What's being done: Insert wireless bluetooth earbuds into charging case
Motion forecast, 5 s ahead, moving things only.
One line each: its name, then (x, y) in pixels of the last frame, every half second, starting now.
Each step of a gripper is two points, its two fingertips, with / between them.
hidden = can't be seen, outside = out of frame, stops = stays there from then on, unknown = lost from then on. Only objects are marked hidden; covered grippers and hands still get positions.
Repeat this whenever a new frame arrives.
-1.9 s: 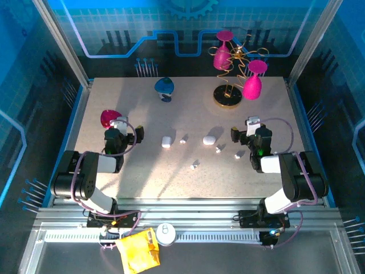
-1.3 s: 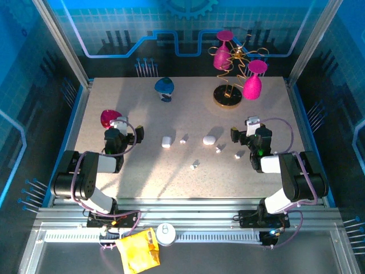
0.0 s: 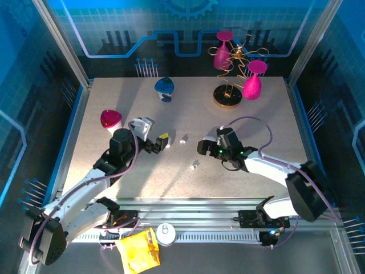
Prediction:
white oval charging case: (209, 140) (207, 139) (205, 137) (204, 136) hidden (203, 135) (202, 135) (197, 134) (190, 142) (186, 144) (185, 145)
robot's left gripper: (148, 121)/(166, 133) (148, 123)/(166, 134) (146, 125)/(164, 136) (145, 126)/(164, 136) (145, 127)/(164, 137) (145, 127)/(164, 137) (146, 127)/(164, 137) (167, 126)/(178, 144) (180, 136)/(182, 155) (183, 141)/(184, 156) (184, 143)/(184, 155)
robot's right gripper: (201, 145)/(218, 150) (202, 136)/(214, 142) (197, 129)/(208, 131) (197, 133)/(210, 128) (199, 136)/(209, 132) (201, 139)/(209, 135) (202, 140)/(207, 137) (199, 137)/(202, 133) (191, 146)/(192, 140) (187, 149)/(189, 143) (187, 150)/(188, 144)

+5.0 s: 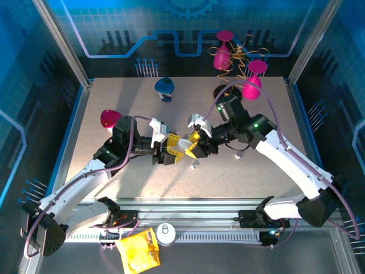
white oval charging case: (185, 145) (186, 146) (186, 146) (187, 146) (187, 145) (187, 144) (187, 143) (188, 140) stops
robot's left gripper: (184, 143)/(184, 155) (184, 145)/(184, 153) (184, 145)/(184, 153) (185, 145)/(185, 152) (185, 144)/(185, 151) (185, 145)/(185, 152) (185, 145)/(185, 151) (185, 141)/(185, 154) (184, 133)/(187, 154) stops
robot's right gripper: (187, 150)/(188, 144) (187, 151)/(188, 145) (187, 152)/(189, 143) (188, 152)/(191, 138) (191, 145)/(196, 131) (193, 139)/(198, 126) (195, 134)/(195, 133) (195, 133)/(195, 133) (197, 129)/(197, 129) stops

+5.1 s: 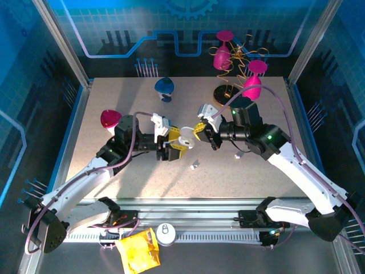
white oval charging case: (187, 138) (187, 137) (188, 137) (189, 136) (190, 133) (193, 131) stops
robot's left gripper: (185, 135)/(187, 149) (186, 138)/(187, 147) (186, 139)/(187, 146) (187, 137)/(188, 145) (189, 134)/(190, 142) (193, 132)/(193, 140) stops
robot's right gripper: (195, 129)/(195, 129) (195, 129)/(195, 129) (193, 132)/(196, 126) (198, 130)/(205, 116) (217, 112)/(228, 105) (238, 124)/(252, 128) (240, 151)/(250, 157) (235, 152)/(241, 159) (234, 150)/(238, 154) stops

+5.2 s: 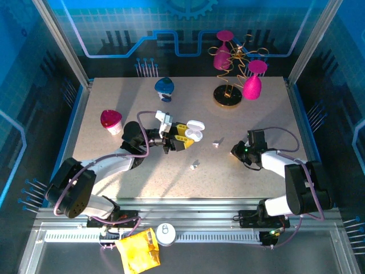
white wireless earbud: (233, 152) hidden hidden hidden hidden hidden (214, 163) (214, 163) hidden hidden (214, 176)
robot's right gripper: (235, 151)/(236, 152) (232, 147)/(234, 148) (228, 153)/(231, 153) (220, 152)/(227, 152) (214, 149)/(220, 150) (214, 150)/(222, 150) (210, 157)/(218, 157) (210, 158)/(219, 158) (207, 160)/(216, 160) (211, 173)/(219, 173) (216, 171)/(225, 171)

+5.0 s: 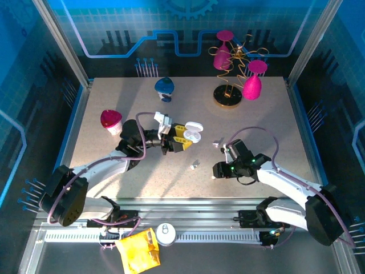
white wireless earbud: (214, 176) hidden hidden (211, 185) (211, 185) hidden hidden hidden (212, 159) (208, 152) (202, 142)
robot's right gripper: (216, 171)/(225, 171) (212, 172)/(220, 170) (206, 171)/(214, 170) (209, 180)/(215, 179) (212, 179)/(217, 178) (208, 180)/(213, 178) (209, 183)/(214, 181) (209, 176)/(211, 176) (212, 157)/(213, 157) (208, 149)/(209, 150) (202, 137)/(202, 136)

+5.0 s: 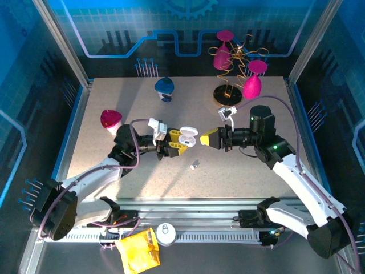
white oval charging case: (188, 137) (188, 134) (188, 131) (188, 128) (188, 126) (187, 125) (185, 124) (182, 124) (181, 126) (180, 125) (180, 122)
white wireless earbud: (202, 142) (192, 138) (191, 135) (190, 133) (190, 132) (190, 130) (188, 129) (186, 128) (185, 129) (184, 129) (184, 126)
robot's left gripper: (187, 137)/(187, 144) (188, 135)/(188, 142) (188, 132)/(189, 139) (188, 129)/(189, 137) (188, 127)/(189, 135) (188, 126)/(188, 133) (183, 122)/(184, 130) (181, 124)/(182, 132) (180, 125)/(182, 133) (180, 126)/(181, 133) (179, 122)/(181, 130)
robot's right gripper: (202, 137)/(202, 136) (192, 133)/(193, 132) (191, 130)/(192, 129) (191, 129)/(192, 127) (191, 129)/(194, 125) (194, 132)/(201, 124) (211, 128)/(219, 127) (193, 129)/(202, 130) (172, 132)/(182, 131) (173, 139)/(181, 138) (177, 146)/(183, 145)

